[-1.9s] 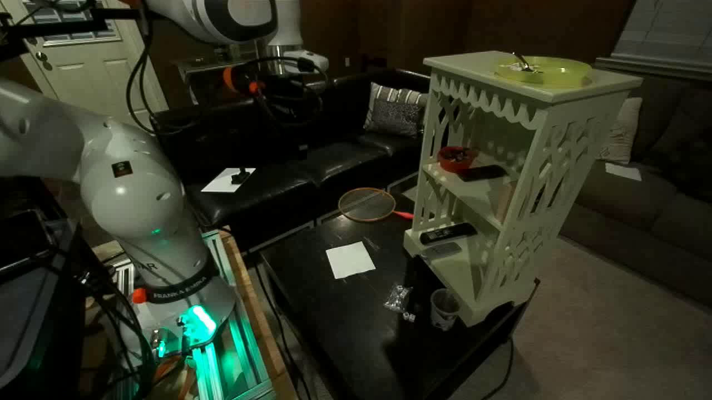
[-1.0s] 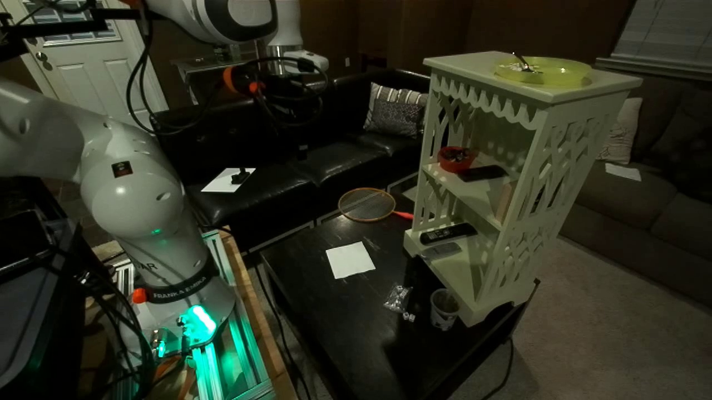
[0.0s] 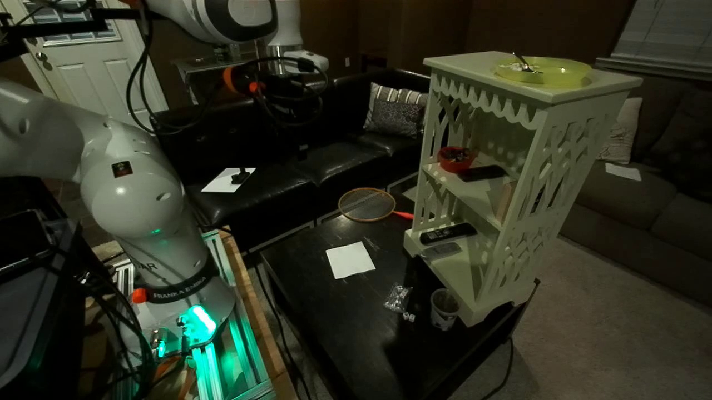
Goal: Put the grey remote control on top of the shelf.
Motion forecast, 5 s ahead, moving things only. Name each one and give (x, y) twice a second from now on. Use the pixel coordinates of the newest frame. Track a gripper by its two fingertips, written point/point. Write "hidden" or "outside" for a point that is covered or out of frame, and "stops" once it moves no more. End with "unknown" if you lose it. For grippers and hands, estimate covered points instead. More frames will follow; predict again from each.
gripper: (305, 158)/(288, 148) (309, 155)/(293, 145) (333, 161)/(319, 148) (331, 203)/(322, 188) (330, 208)/(321, 193) (353, 209)/(345, 191) (373, 240)/(363, 222) (377, 237)/(366, 220) (400, 242)/(388, 227) (402, 248)/(392, 231) (410, 245)/(400, 227)

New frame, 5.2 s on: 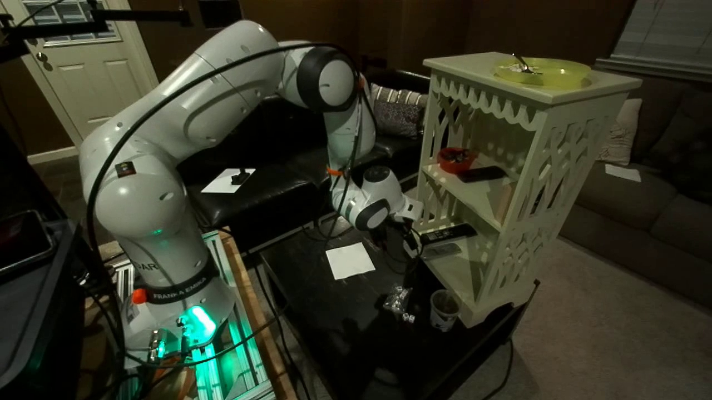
grey remote control: (441, 251) (441, 251) (441, 251) (441, 251) (443, 250) (442, 248) (442, 238) (425, 231) (403, 227) (383, 220) (389, 183)
gripper: (415, 246)/(404, 229) (427, 253)/(414, 237) (438, 258)/(425, 241) (439, 261)/(426, 245) (438, 256)/(429, 247) (435, 254)/(428, 246) (434, 241)/(428, 233) (425, 245)/(419, 237) (396, 239)/(390, 231) (373, 227)/(368, 218) (373, 198)/(367, 189)

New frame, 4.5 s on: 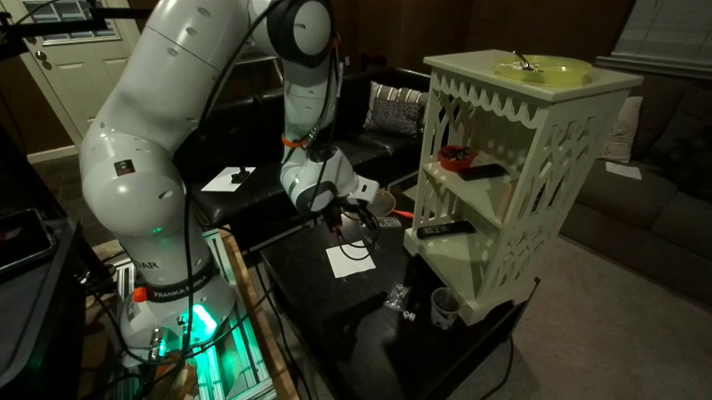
grey remote control: (383, 222) (389, 186) (395, 149) (385, 104) (376, 64) (393, 50) (432, 29) (465, 8) (435, 3) (434, 9) (452, 21)
gripper: (374, 229)/(369, 220) (373, 201)/(366, 192) (381, 159)/(375, 149) (368, 113)/(360, 104) (366, 71)/(357, 60) (369, 70)/(360, 59) (412, 25)/(401, 18) (475, 10)/(459, 9) outside (432, 7)/(419, 10) (447, 16)/(436, 17)

